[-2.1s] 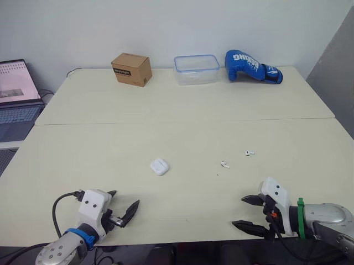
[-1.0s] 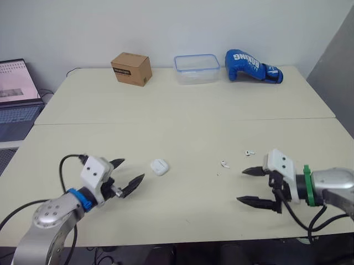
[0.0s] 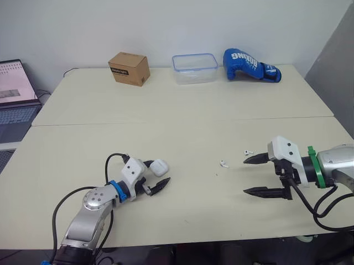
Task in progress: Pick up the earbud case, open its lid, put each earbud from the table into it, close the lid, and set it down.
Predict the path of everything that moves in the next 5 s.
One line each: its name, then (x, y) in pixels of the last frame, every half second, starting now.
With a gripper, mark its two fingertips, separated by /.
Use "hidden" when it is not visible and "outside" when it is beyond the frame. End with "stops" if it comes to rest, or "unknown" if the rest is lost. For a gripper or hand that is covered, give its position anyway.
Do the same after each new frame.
white earbud case: (160, 167) (160, 167) (160, 167) (160, 167) (159, 168) (159, 168) (160, 151) (176, 132) (191, 126) (198, 125) (200, 125)
left gripper: (155, 161)/(170, 177) (158, 158)/(172, 173) (157, 158)/(172, 173) (157, 160)/(171, 173) (157, 161)/(169, 173) (157, 162)/(168, 173) (158, 143)/(169, 157) (176, 121)/(184, 141) (192, 114)/(196, 138) (201, 112)/(202, 138) (203, 112)/(204, 138)
right gripper: (243, 162)/(243, 190) (244, 163)/(244, 191) (244, 159)/(243, 187) (241, 156)/(240, 184) (237, 152)/(236, 181) (233, 149)/(232, 178) (230, 136)/(227, 160) (213, 130)/(210, 138) (199, 131)/(197, 132) (194, 130)/(190, 131) (194, 130)/(192, 131)

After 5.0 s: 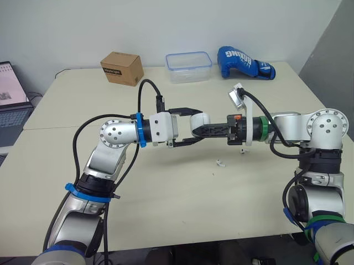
white earbud case: (200, 125) (200, 125) (205, 130) (202, 138) (199, 147) (194, 146) (192, 146) (190, 142) (188, 139) (184, 139) (185, 140)
left gripper: (203, 112)/(204, 138) (203, 112)/(206, 140) (176, 126)/(180, 153) (180, 131)/(182, 153) (183, 136)/(184, 153) (186, 137)/(187, 154) (188, 138)/(189, 154) (185, 136)/(188, 150) (183, 134)/(188, 145) (179, 136)/(186, 145) (180, 137)/(187, 146)
right gripper: (194, 130)/(192, 131) (195, 131)/(192, 132) (201, 134)/(199, 139) (201, 139)/(199, 147) (201, 144)/(199, 155) (196, 142)/(194, 153) (194, 141)/(192, 153) (196, 138)/(194, 153) (197, 135)/(196, 152) (196, 132)/(193, 149) (192, 128)/(186, 145)

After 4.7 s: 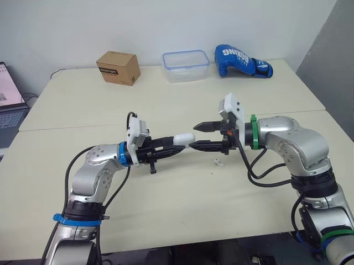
white earbud case: (184, 140) (185, 139) (184, 142) (185, 144) (174, 139) (175, 135) (180, 139) stops
white earbud: (218, 163) (218, 163) (218, 163) (218, 163) (218, 163) (218, 163) (218, 163) (218, 163) (219, 162) hidden (241, 170)
left gripper: (179, 138)/(186, 147) (180, 136)/(187, 146) (179, 143)/(186, 151) (180, 144)/(187, 153) (169, 139)/(176, 147) (170, 135)/(177, 144) (175, 138)/(182, 147) stops
right gripper: (192, 128)/(188, 145) (191, 129)/(185, 145) (189, 125)/(183, 141) (189, 123)/(183, 139) (212, 119)/(207, 143) (214, 150)/(216, 170) (215, 154)/(216, 168) (216, 155)/(216, 168) (217, 158)/(216, 166) (226, 160)/(226, 165) (239, 166)/(240, 170)

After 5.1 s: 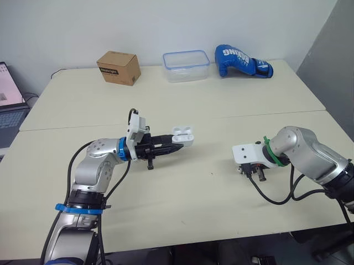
white earbud case: (183, 137) (183, 137) (183, 137) (183, 137) (183, 137) (183, 137) (183, 136) (184, 132) (185, 128) (184, 123) (182, 119)
white earbud: (241, 170) (241, 171) (241, 171) (241, 171) (241, 173) (240, 175) (236, 170) (218, 147) (201, 124) (193, 115) (189, 109)
left gripper: (177, 136)/(184, 145) (177, 136)/(184, 145) (177, 136)/(184, 145) (177, 136)/(184, 145) (177, 136)/(184, 146) (177, 136)/(184, 146) (177, 136)/(184, 145) (178, 132)/(185, 141) (180, 128)/(186, 136) (179, 123)/(185, 131) (177, 119)/(184, 127)
right gripper: (241, 167)/(242, 172) (240, 165)/(243, 176) (239, 165)/(242, 176) (238, 165)/(241, 177) (237, 166)/(241, 178) (238, 169)/(241, 178) (235, 168)/(237, 172) (218, 145)/(217, 149) (201, 121)/(198, 126) (194, 112)/(189, 116) (189, 106)/(184, 110)

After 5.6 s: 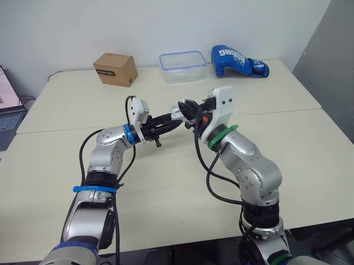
white earbud case: (181, 113) (181, 113) (184, 110) (184, 109) (184, 110) (184, 114) (185, 121) (186, 125) stops
white earbud: (183, 102) (179, 107) (178, 106) (179, 108) (179, 111) (178, 115) (180, 122) (181, 126) stops
left gripper: (176, 114)/(183, 121) (176, 114)/(183, 121) (179, 111)/(185, 119) (180, 110)/(186, 118) (179, 111)/(186, 119) (178, 114)/(185, 122) (180, 121)/(187, 129) (181, 125)/(188, 134) stops
right gripper: (183, 99)/(178, 103) (181, 105)/(175, 108) (180, 104)/(174, 108) (184, 103)/(174, 108) (195, 99)/(182, 109) (213, 104)/(205, 119) (230, 126)/(229, 141) (240, 140)/(242, 155) (237, 143)/(241, 158) (238, 147)/(240, 154) (239, 150)/(240, 155)

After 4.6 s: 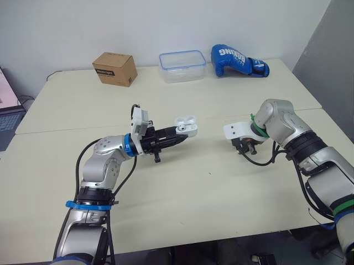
white earbud: (240, 150) (240, 152) hidden hidden (246, 168) (246, 168) (247, 169) (247, 170) (244, 168) (227, 155) (211, 142)
right gripper: (238, 148)/(240, 153) (239, 150)/(241, 155) (244, 162)/(247, 166) (244, 161)/(248, 168) (243, 160)/(249, 170) (242, 161)/(250, 171) (243, 162)/(250, 173) (244, 166)/(249, 173) (242, 166)/(245, 169) (226, 151)/(226, 155) (209, 137)/(207, 141)

